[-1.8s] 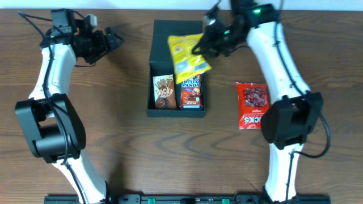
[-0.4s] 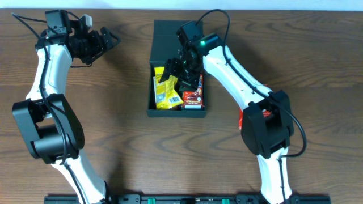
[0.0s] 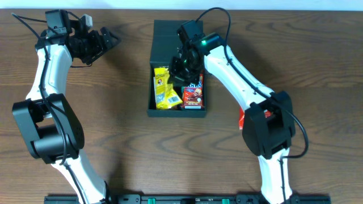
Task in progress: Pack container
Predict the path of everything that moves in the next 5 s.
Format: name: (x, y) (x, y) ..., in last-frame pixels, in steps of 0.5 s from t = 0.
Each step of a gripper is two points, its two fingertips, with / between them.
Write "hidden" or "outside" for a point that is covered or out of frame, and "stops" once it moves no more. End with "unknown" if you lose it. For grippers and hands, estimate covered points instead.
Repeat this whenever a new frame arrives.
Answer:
red Hacks candy bag: (254, 105) (254, 105) (254, 105) (254, 105) (254, 105) (254, 105) (254, 105) (254, 105) (247, 97) (224, 54) (168, 74)
robot's right gripper: (169, 82)/(171, 83) (174, 84)/(174, 84) (177, 92)/(177, 92) (174, 78)/(174, 78) (174, 94)/(174, 94) (174, 84)/(174, 84) (247, 57)/(250, 57) (259, 88)/(271, 92) (250, 97)/(250, 97) (226, 44)/(226, 45) (169, 65)/(169, 65)

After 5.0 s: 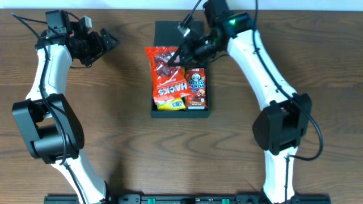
red Hacks candy bag: (168, 74) (169, 86) stops
robot's left gripper: (102, 54)/(119, 42) (102, 54)/(119, 42) (102, 54)/(119, 42) (102, 54)/(119, 42) (102, 54)/(119, 42) (102, 55)/(119, 43) (118, 45)/(119, 44) (132, 36)/(132, 36) (145, 41)/(145, 40) (147, 46)/(147, 46) (152, 46)/(152, 46)
robot's right gripper: (169, 65)/(169, 65) (171, 76)/(171, 76) (162, 74)/(183, 82) (171, 60)/(171, 60) (176, 89)/(176, 89) (176, 83)/(176, 83) (213, 27)/(213, 27) (217, 51)/(217, 51) (211, 53)/(211, 53) (211, 55)/(211, 55) (206, 52)/(206, 52)

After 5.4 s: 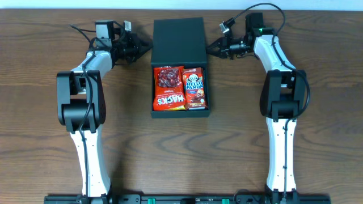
dark green box with hinged lid: (180, 68) (179, 68) (180, 64) (182, 59) (183, 56) (183, 58) (182, 73) (181, 92) stops
robot's left gripper: (152, 45)/(152, 45) (144, 45)/(144, 45) (156, 43)/(156, 43) (160, 34)/(160, 34) (163, 40)/(163, 40) (166, 36)/(166, 36) (169, 31)/(169, 31) (165, 27)/(165, 26) (140, 3)/(140, 2) (153, 17)/(153, 17) (136, 33)/(137, 33)
robot's right gripper: (205, 50)/(205, 50) (204, 50)/(204, 50) (204, 49)/(204, 49) (202, 46)/(202, 46) (202, 45)/(202, 45) (202, 43)/(202, 43) (199, 25)/(199, 25) (209, 21)/(209, 21) (236, 12)/(236, 12) outside (226, 54)/(226, 54)

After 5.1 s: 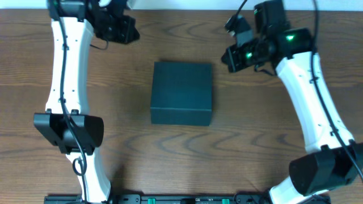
robot's left gripper: (141, 40)/(141, 40) (160, 82)/(160, 83) (160, 89)/(161, 89) (161, 89)/(162, 89) (161, 89)/(162, 89) (162, 89)/(162, 89) (162, 91)/(162, 91) (144, 73)/(144, 73) (125, 127)/(126, 127) (111, 136)/(140, 143) (95, 134)/(128, 141)
robot's right gripper: (220, 61)/(220, 61) (204, 91)/(204, 91) (198, 99)/(198, 99) (198, 107)/(198, 107) (197, 125)/(197, 125) (196, 123)/(196, 123) (195, 126)/(195, 126) (232, 103)/(232, 103) (234, 113)/(235, 113) (218, 120)/(245, 116) (217, 120)/(244, 117)

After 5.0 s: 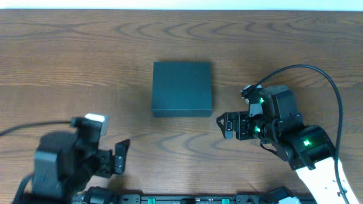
robot's left gripper: (95, 134)/(128, 141) (85, 134)/(117, 133) (94, 136)/(122, 135) stops
robot's right gripper: (217, 120)/(244, 117) (217, 120)/(244, 117) (217, 120)/(244, 117) (217, 120)/(244, 117) (217, 120)/(244, 117) (244, 115)/(277, 106) (241, 132)/(270, 124) (238, 135)/(267, 126) stops

